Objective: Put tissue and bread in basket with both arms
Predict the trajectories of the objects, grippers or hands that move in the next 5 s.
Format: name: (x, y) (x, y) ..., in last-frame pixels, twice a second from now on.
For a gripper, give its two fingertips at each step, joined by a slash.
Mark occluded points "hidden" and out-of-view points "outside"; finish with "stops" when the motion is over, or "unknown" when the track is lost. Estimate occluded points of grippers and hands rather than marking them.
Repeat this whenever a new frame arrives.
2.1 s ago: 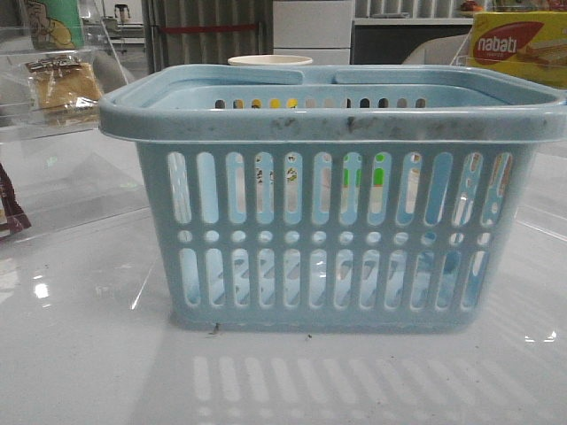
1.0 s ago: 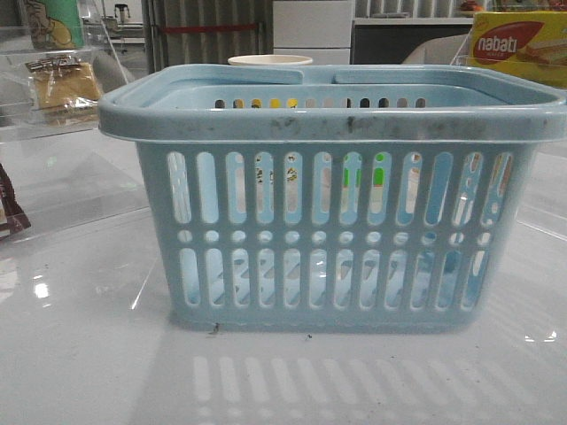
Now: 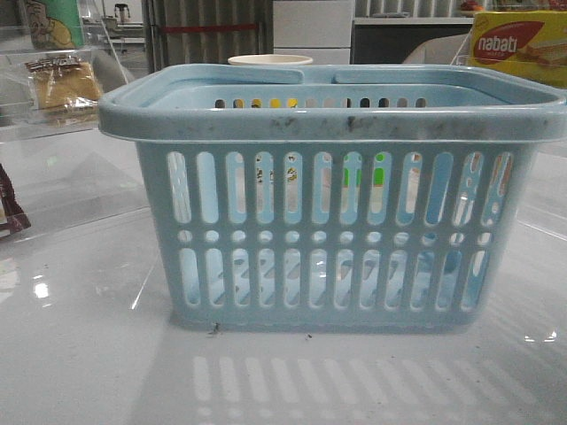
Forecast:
black and white tissue pack: hidden hidden hidden hidden hidden hidden (363, 25) (355, 81) (338, 210) (331, 271) (331, 271)
right gripper: outside outside outside outside outside outside (346, 21)/(393, 19) (339, 75)/(386, 74) outside outside outside

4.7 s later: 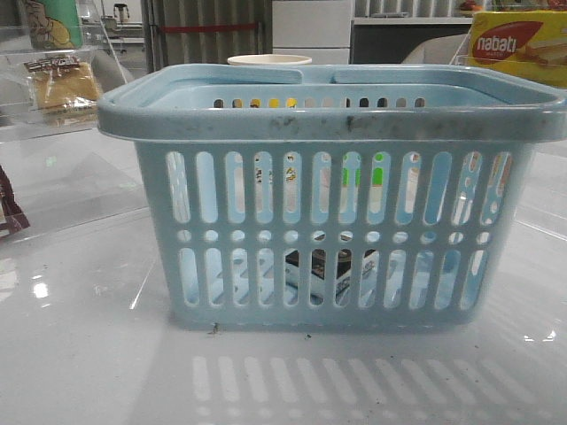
bread in clear wrapper: (64, 89) (64, 89) (64, 89) (64, 89) (64, 89) (66, 88) (69, 88) (58, 79) (45, 50) (82, 4) (203, 33)
left gripper: outside outside outside outside (18, 93)/(80, 95) (25, 91)/(74, 93) (35, 89)/(68, 91) (31, 71)/(55, 73) (28, 58)/(46, 61) outside outside

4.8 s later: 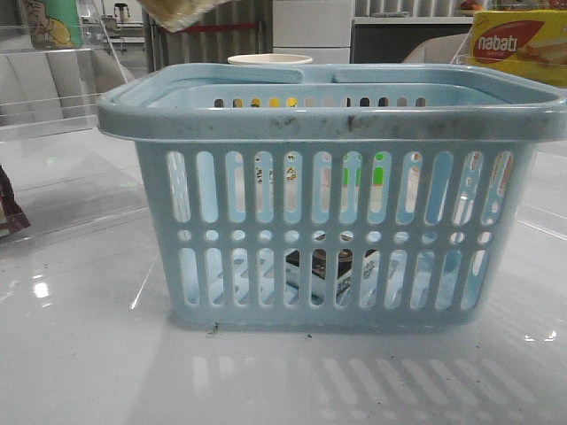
bread in clear wrapper: (182, 4) (246, 94) (277, 175) (257, 228) stops
left gripper: outside outside (284, 120)/(308, 122) (273, 99)/(315, 109) (267, 37)/(309, 46) outside outside outside outside outside outside

